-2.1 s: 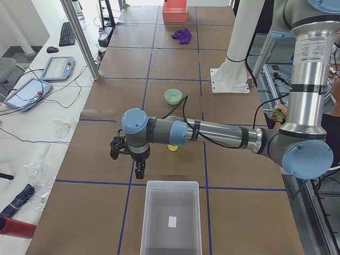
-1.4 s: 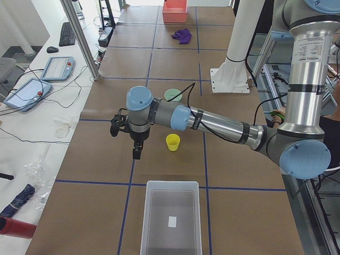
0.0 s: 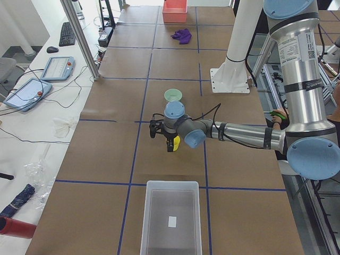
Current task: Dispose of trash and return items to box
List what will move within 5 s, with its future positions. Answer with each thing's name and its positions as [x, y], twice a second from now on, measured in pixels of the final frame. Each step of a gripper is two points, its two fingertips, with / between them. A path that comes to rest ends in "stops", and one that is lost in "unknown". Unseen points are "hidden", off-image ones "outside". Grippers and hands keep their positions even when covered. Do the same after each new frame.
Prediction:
yellow cup: [173, 142] [173, 142] [173, 142] [172, 139] [171, 135] [171, 131] [165, 127] [150, 129] [139, 133] [134, 143] [129, 153]
robot's left gripper: [169, 150]/[168, 135] [172, 152]/[172, 137] [174, 155]/[173, 142] [173, 151]/[173, 146] [172, 140]/[172, 140] [173, 136]/[173, 135] [166, 133]/[166, 132] [150, 132]/[150, 131] [135, 138]/[136, 138] [132, 145]/[132, 144] [126, 158]/[127, 157]
robot's right gripper: [166, 2]/outside [166, 2]/outside [166, 2]/outside [166, 2]/outside [165, 3]/outside [167, 9]/[166, 6] [172, 17]/[169, 15] [181, 26]/[176, 23] [186, 33]/[181, 29] [188, 37]/[183, 33] [189, 37]/[184, 33]

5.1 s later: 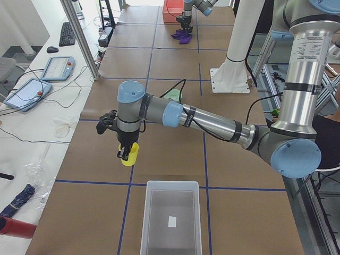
yellow cup: [129, 154] [132, 164] [135, 173] [145, 184] [160, 197] [167, 202] [170, 202] stops
purple cloth: [182, 36] [181, 35] [181, 33] [177, 27] [172, 18] hidden hidden hidden hidden hidden [175, 10]
robot's left gripper: [126, 160]/[126, 159] [123, 166]/[123, 166] [129, 177]/[129, 177] [145, 192]/[145, 192] [161, 204]/[161, 204] [168, 212]/[168, 211] [171, 209]/[171, 208] [163, 205]/[166, 194] [148, 182]/[156, 165] [140, 157]/[146, 140] [138, 141]/[143, 125]
robot's right gripper: [189, 37]/[184, 34] [187, 36]/[186, 36] [186, 32]/[185, 32] [181, 21]/[181, 21] [175, 12]/[174, 11] outside outside outside outside outside outside

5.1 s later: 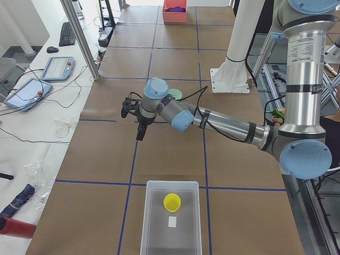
light green bowl: [173, 97] [173, 97] [173, 97] [173, 97] [173, 97] [173, 96] [174, 96] [169, 84] [161, 91] [153, 101] [148, 129]
robot's left gripper: [139, 139]/[143, 123] [147, 120]/[148, 105] [159, 107]/[159, 94] [169, 105]/[167, 94] [173, 106]/[171, 95] [176, 106]/[174, 98] [176, 103]/[175, 102] [172, 92]/[172, 92] [161, 93]/[161, 93] [152, 107]/[152, 106] [142, 132]/[143, 132]
robot's right gripper: outside outside [169, 2]/outside [166, 5]/[167, 1] stops

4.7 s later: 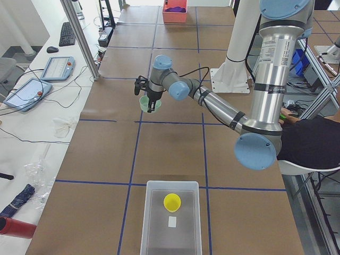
light green bowl: [150, 104] [148, 141] [146, 177] [156, 210] [161, 230] [161, 234] [161, 239] stops
robot's left gripper: [149, 113]/[149, 113] [141, 145]/[141, 144] [142, 188]/[142, 187] [151, 230]/[151, 230] [158, 245]/[159, 239] [153, 237]/[159, 217] [143, 208]/[149, 188] [144, 183]/[149, 164] [148, 185]/[152, 166] [152, 189]/[156, 170] [155, 189]/[159, 170]

